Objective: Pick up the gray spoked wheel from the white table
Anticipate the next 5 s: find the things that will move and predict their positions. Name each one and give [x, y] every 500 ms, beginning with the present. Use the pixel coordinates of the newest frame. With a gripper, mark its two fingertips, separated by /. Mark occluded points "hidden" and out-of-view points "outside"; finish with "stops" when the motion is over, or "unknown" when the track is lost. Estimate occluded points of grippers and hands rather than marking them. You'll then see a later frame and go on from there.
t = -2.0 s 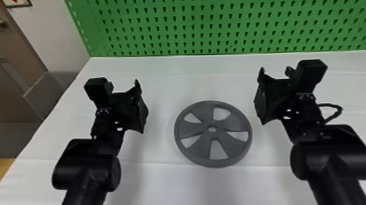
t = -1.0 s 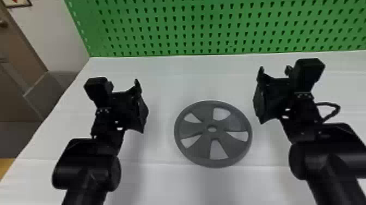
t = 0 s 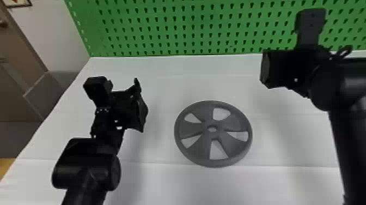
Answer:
robot's right gripper: [269, 60]/[294, 60] [270, 67]/[295, 69] [268, 82]/[292, 83] [273, 93]/[296, 94] [266, 108]/[288, 112] [266, 109]/[288, 111] [264, 114]/[286, 116] [255, 112]/[278, 116] [248, 113]/[270, 118] [245, 113]/[267, 118] [244, 115]/[266, 120]

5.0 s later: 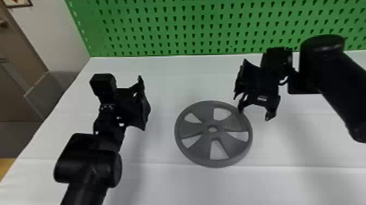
robot's right gripper: [244, 115]/[266, 120] [243, 123]/[264, 129] [238, 127]/[258, 133] [238, 133]/[258, 137] [240, 134]/[259, 138] [239, 135]/[260, 140] [239, 136]/[259, 141] [245, 138]/[252, 140] [250, 135]/[253, 135] [248, 136]/[251, 137] [246, 137]/[249, 137]

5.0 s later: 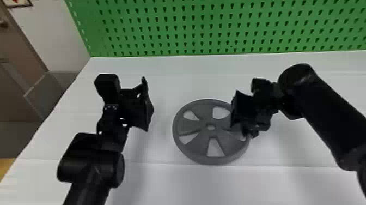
gray spoked wheel: [211, 132] [214, 114] [217, 94] [223, 72] [230, 61] [237, 66] [242, 69] stops
robot's left gripper: [122, 79]/[145, 79] [121, 80]/[144, 80] [118, 80]/[142, 80] [114, 79]/[138, 78] [112, 77]/[136, 77] [112, 77]/[136, 76] [114, 78]/[138, 77] [115, 78]/[139, 77] [115, 78]/[139, 78] [115, 80]/[139, 79] [108, 83]/[132, 81]
robot's right gripper: [246, 137]/[249, 137] [247, 126]/[250, 127] [254, 97]/[257, 97] [259, 69]/[262, 69] [274, 64]/[277, 64] [280, 74]/[284, 74] [283, 75]/[286, 76] stops

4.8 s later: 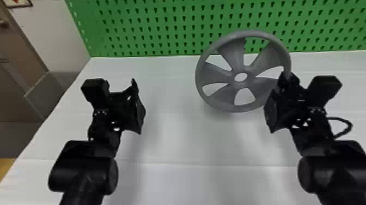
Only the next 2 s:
robot's left gripper: [111, 82]/[135, 80] [104, 85]/[128, 83] stops

